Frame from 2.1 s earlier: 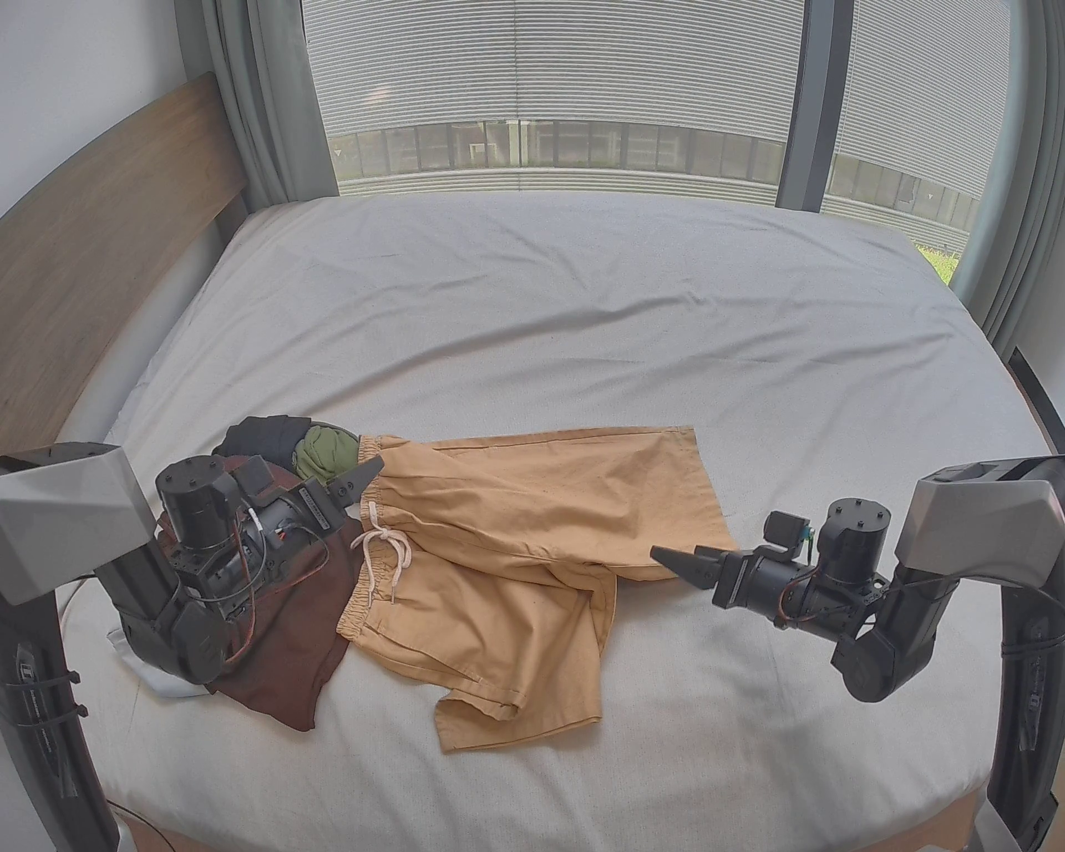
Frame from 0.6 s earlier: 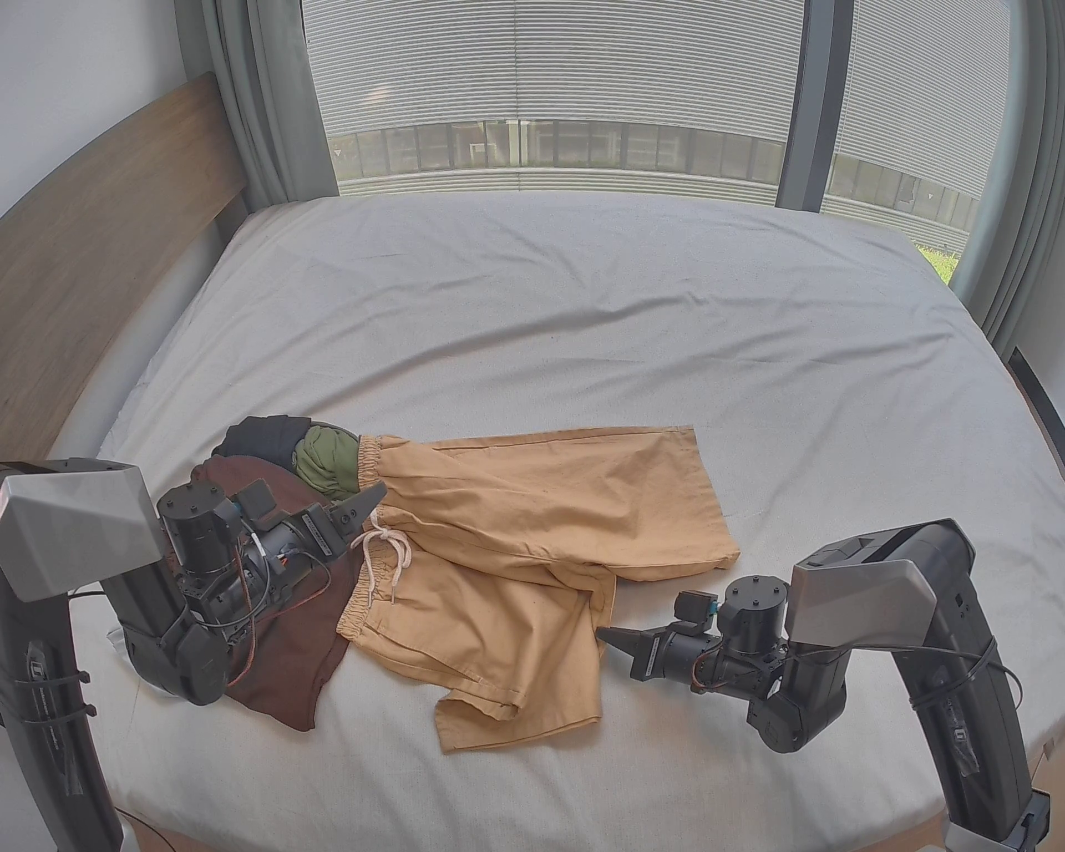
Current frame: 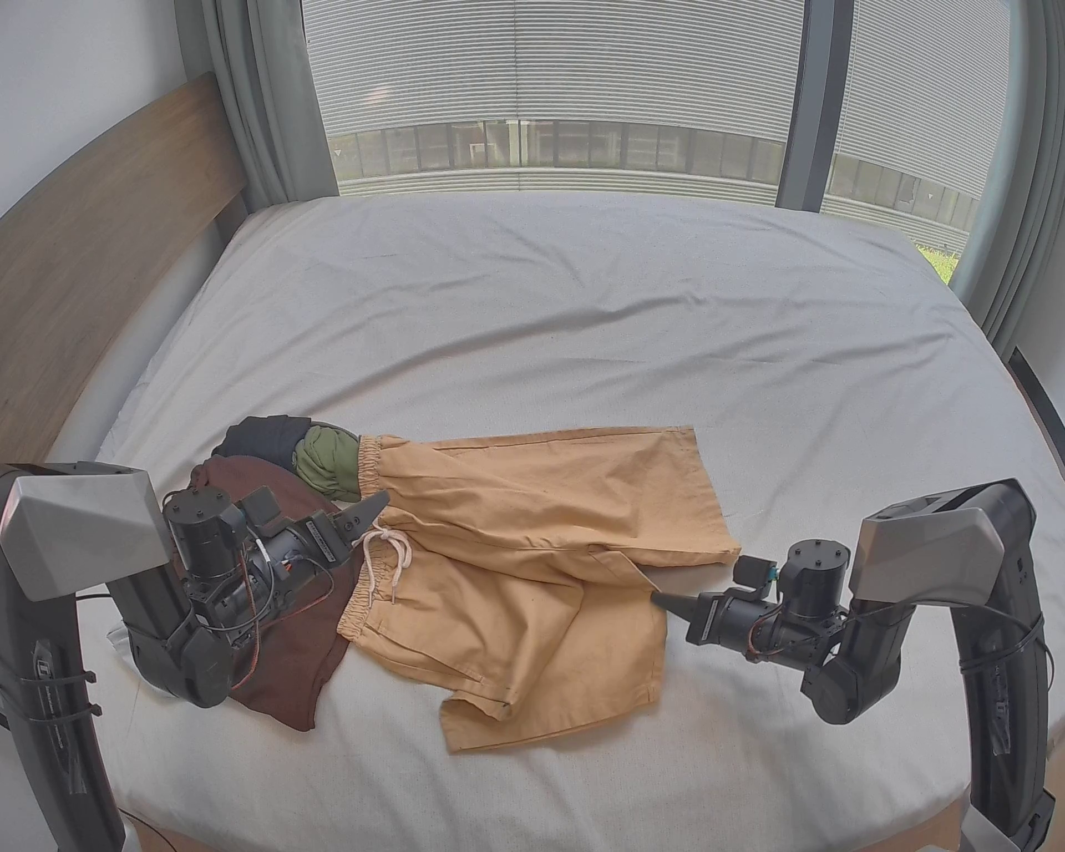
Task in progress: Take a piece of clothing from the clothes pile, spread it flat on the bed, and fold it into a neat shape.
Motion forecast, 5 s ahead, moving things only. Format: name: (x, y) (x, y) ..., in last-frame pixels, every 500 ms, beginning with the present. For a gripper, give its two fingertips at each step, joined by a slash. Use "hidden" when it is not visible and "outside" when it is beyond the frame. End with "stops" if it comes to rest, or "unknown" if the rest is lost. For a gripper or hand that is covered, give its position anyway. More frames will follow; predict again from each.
tan drawstring shorts: (531, 569) (534, 567) (534, 567) (534, 567) (534, 567) (539, 569) (542, 568) (547, 569) (553, 572) stops
robot's left gripper: (334, 514)/(384, 494) (335, 515)/(385, 495) (335, 516)/(386, 496) (336, 516)/(387, 496) (336, 516)/(387, 496) (337, 516)/(387, 496) (337, 517)/(387, 497) (337, 517)/(387, 497) (338, 518)/(388, 498) (337, 528)/(388, 508) (339, 569)/(390, 552)
robot's right gripper: (654, 592)/(656, 592) (674, 561)/(676, 561) (661, 577)/(704, 577) (659, 639)/(703, 628) (652, 665)/(688, 652) (685, 651)/(687, 650) (720, 620)/(722, 620) (747, 577)/(749, 577) (757, 546)/(759, 547) (735, 532)/(770, 534) (699, 539)/(744, 535)

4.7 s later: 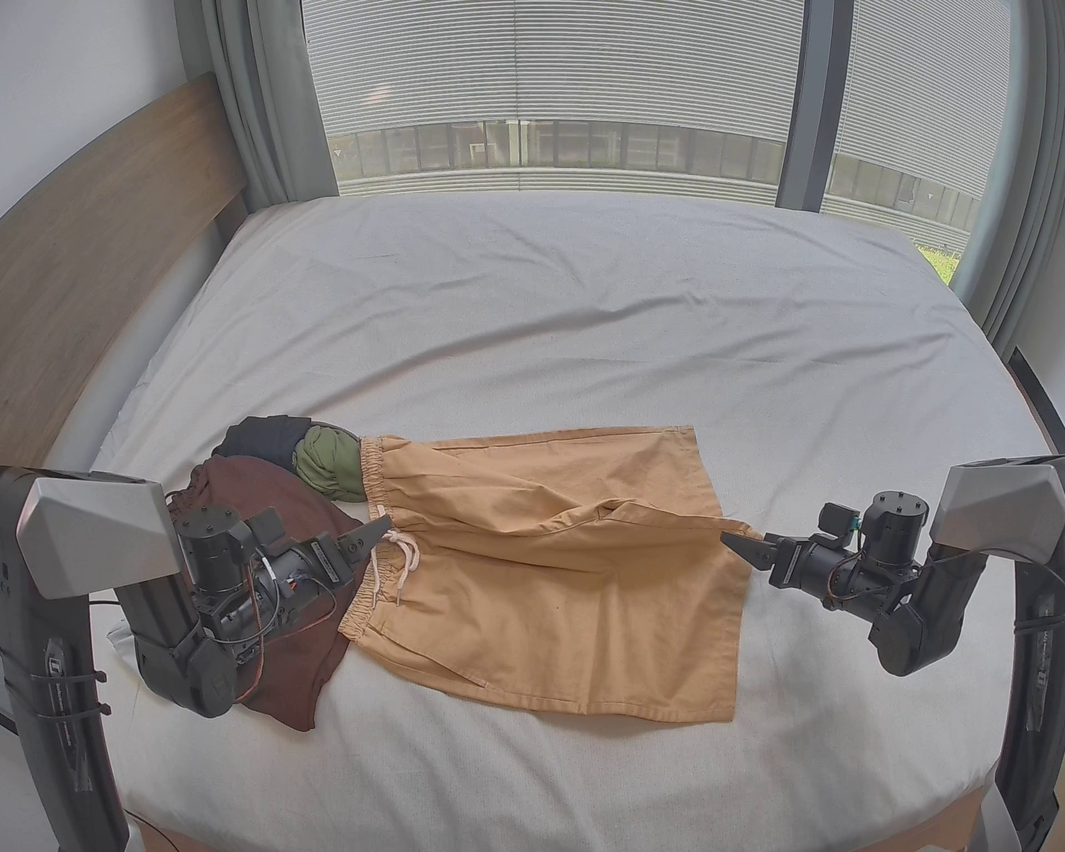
robot's left gripper: (336, 538)/(386, 518) (338, 590)/(390, 572) (341, 607)/(392, 588) (345, 625)/(397, 606) (356, 619)/(380, 610) (365, 613)/(369, 612) (368, 613)/(372, 611) (368, 611)/(373, 610) (368, 611)/(373, 610) (370, 612)/(374, 610) (370, 629)/(375, 628)
robot's right gripper: (725, 531)/(768, 533) (689, 541)/(734, 534) (685, 545)/(731, 537) (685, 544)/(731, 536) (685, 547)/(730, 538) (712, 617)/(758, 608) (715, 686)/(762, 679) (692, 705)/(739, 700) (678, 708)/(725, 705) (707, 707)/(710, 707) (715, 707)/(718, 707)

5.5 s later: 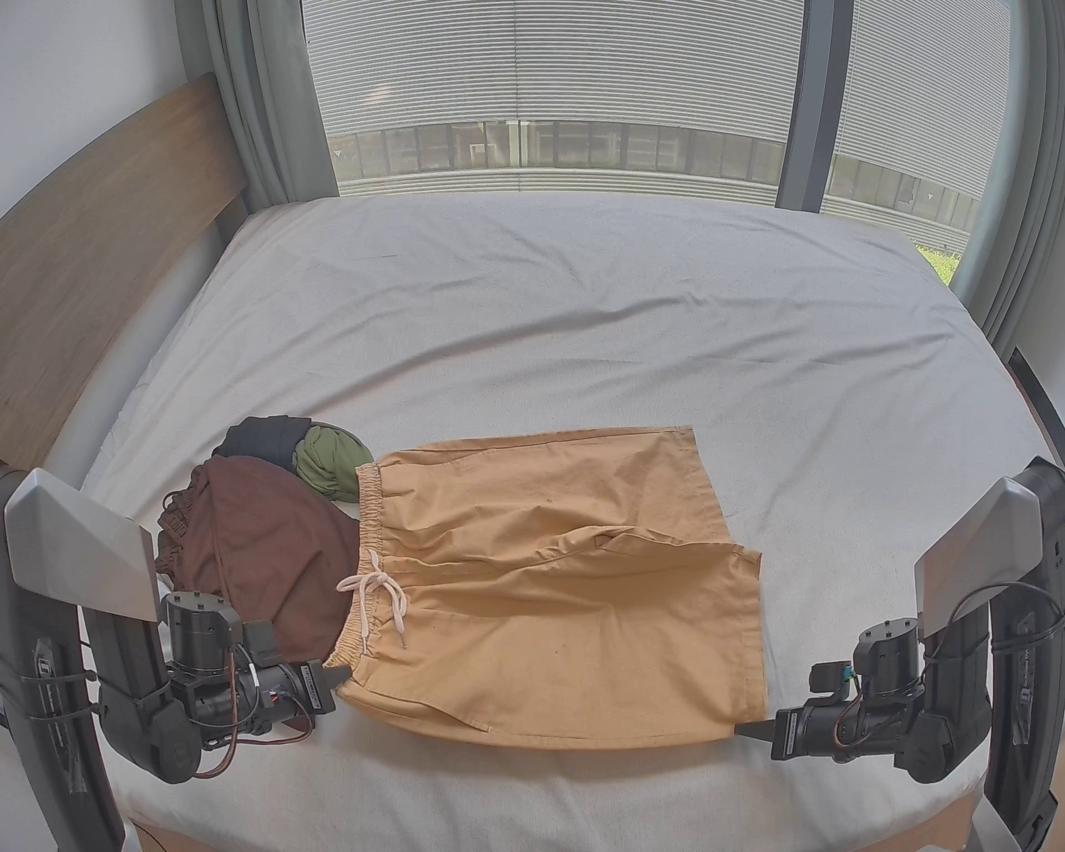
tan drawstring shorts: (556, 592) (557, 601) (557, 603) (557, 606) (558, 601) (560, 587) (560, 569) (559, 553) (561, 542) (560, 531) (561, 521)
robot's left gripper: (344, 669)/(349, 669) (339, 687)/(344, 687) (342, 690)/(347, 690) (339, 708)/(344, 708) (341, 699)/(346, 699) (344, 651)/(348, 651) (345, 593)/(350, 592) (343, 574)/(347, 573) (341, 557)/(346, 555) (337, 541)/(341, 539) (336, 533)/(340, 530)
robot's right gripper: (738, 724)/(740, 723) (747, 736)/(750, 736) (748, 737)/(751, 736) (749, 749)/(752, 749) (750, 731)/(753, 730) (760, 687)/(763, 686) (758, 648)/(761, 648) (756, 584)/(759, 584) (757, 534)/(759, 534) (754, 492)/(757, 493) (751, 449)/(754, 451)

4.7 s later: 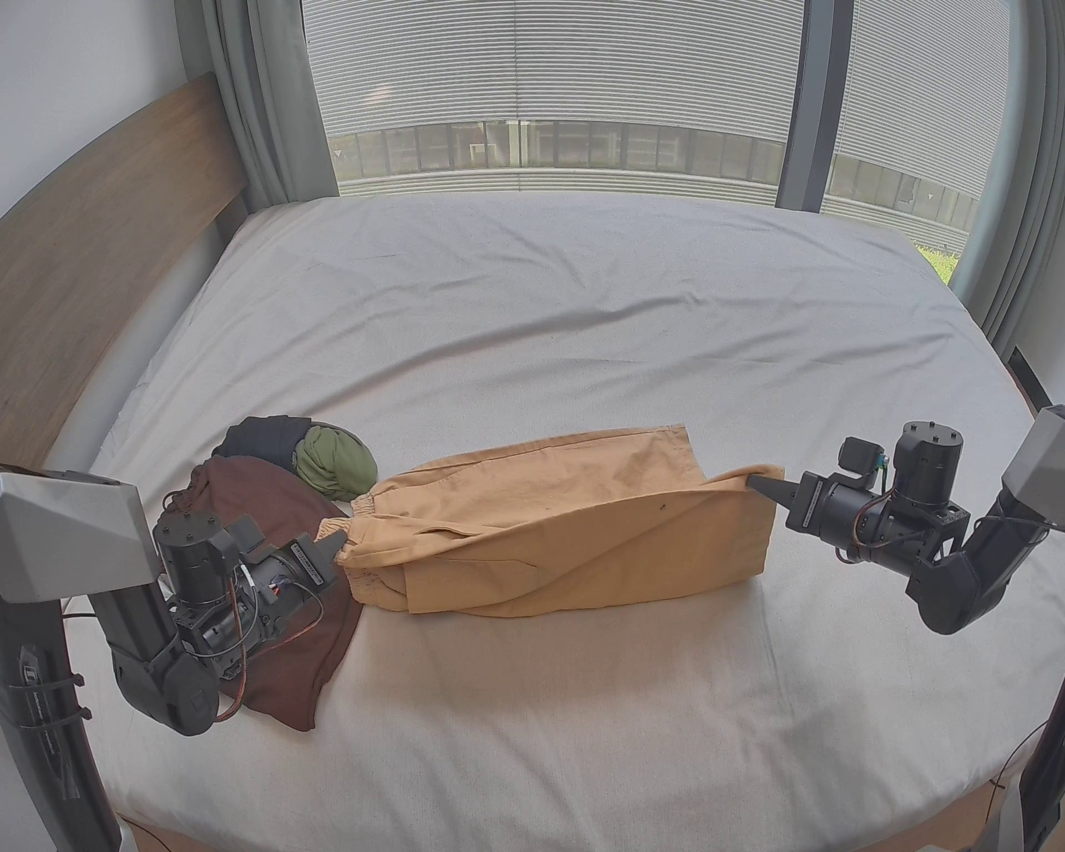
tan drawstring shorts: (559, 526) (562, 518) (567, 508) (567, 501) (563, 495) (558, 488) (544, 493) (534, 495) stops
robot's left gripper: (336, 536)/(340, 533) (338, 533)/(342, 530) (331, 508)/(335, 505) (335, 501)/(339, 498) (335, 489)/(339, 486) (332, 477)/(335, 474) (336, 481)/(340, 478) (311, 499)/(353, 459) (319, 500)/(364, 460) (348, 523)/(400, 490) (343, 528)/(400, 502)
robot's right gripper: (752, 476)/(755, 476) (751, 434)/(754, 434) (741, 406)/(744, 407) (724, 392)/(726, 393) (710, 383)/(713, 384) (702, 382)/(705, 384) (697, 386)/(702, 389) (676, 395)/(723, 415) (682, 459)/(732, 481) (687, 490)/(732, 519) (675, 507)/(718, 538)

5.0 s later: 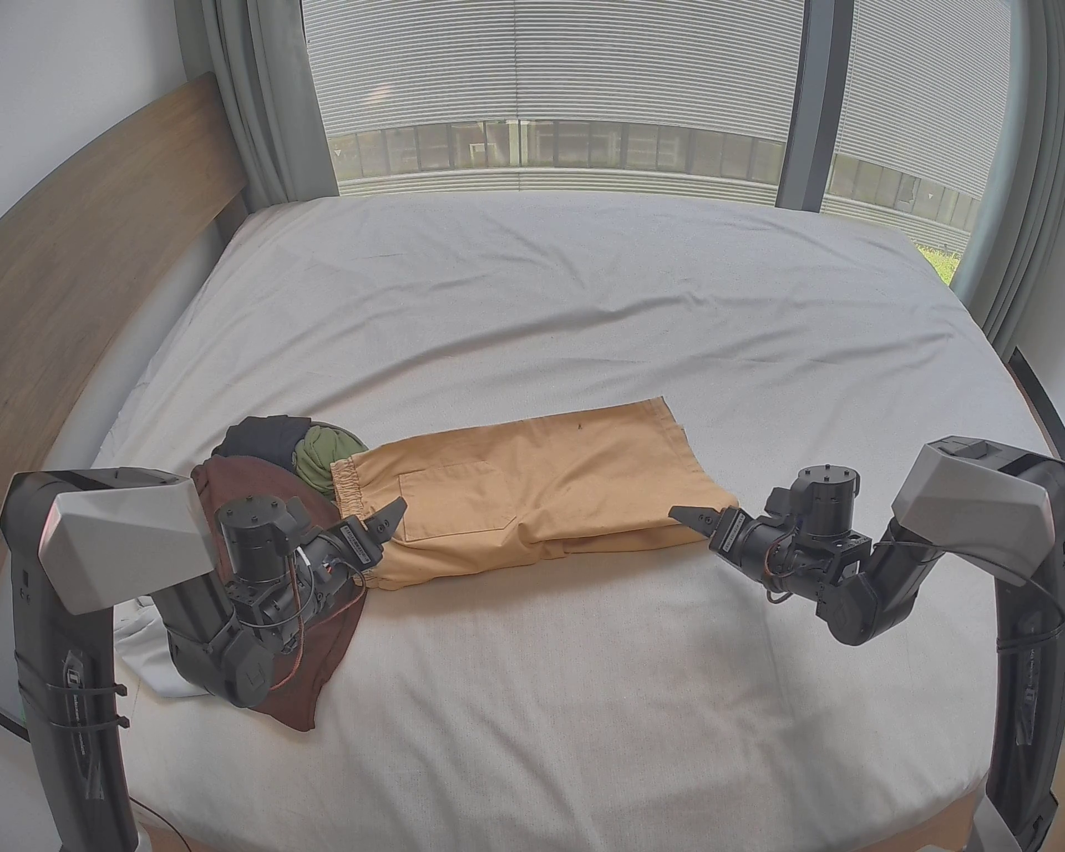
tan drawstring shorts: (531, 493) (531, 493) (531, 493) (531, 493) (536, 494) (567, 523) (599, 551) (624, 574) stops
robot's left gripper: (343, 528)/(400, 502) (343, 529)/(401, 503) (345, 530)/(402, 504) (346, 533)/(402, 507) (346, 534)/(403, 509) (345, 534)/(402, 508) (345, 534)/(402, 509) (354, 544)/(411, 520) (367, 562)/(424, 538) (388, 578)/(443, 552) (405, 607)/(457, 581)
robot's right gripper: (675, 507)/(718, 538) (655, 513)/(695, 547) (643, 495)/(678, 531) (639, 500)/(667, 531) (663, 516)/(665, 518) (686, 534)/(688, 536) (728, 583)/(731, 584) (766, 620)/(769, 622) (722, 662)/(772, 677) (679, 678)/(732, 683) (658, 637)/(707, 643)

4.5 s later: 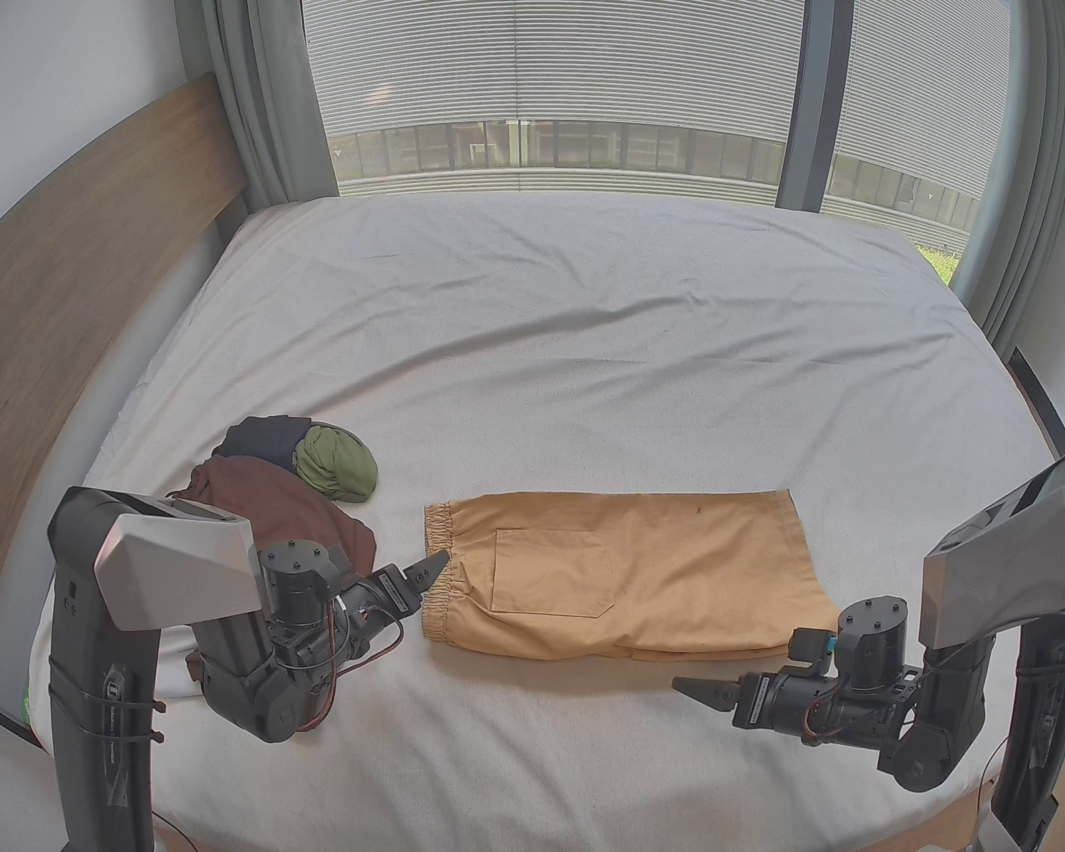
tan drawstring shorts: (624, 576) (624, 576) (624, 576) (624, 576) (624, 576) (611, 578) (576, 588) (548, 594) (528, 598) (513, 601) (532, 599)
robot's left gripper: (388, 578)/(443, 552) (405, 607)/(457, 581) (419, 622)/(470, 595) (441, 615)/(490, 586) (449, 609)/(498, 581) (451, 602)/(460, 595) (411, 603)/(421, 598) (359, 612)/(370, 607) (328, 608)/(340, 604) (346, 594)/(358, 591) (401, 577)/(414, 575)
robot's right gripper: (679, 678)/(732, 683) (658, 637)/(707, 643) (665, 630)/(713, 638) (664, 628)/(712, 635) (664, 627)/(712, 634) (664, 627)/(712, 635) (666, 626)/(713, 634) (663, 628)/(711, 636) (661, 633)/(709, 640) stops

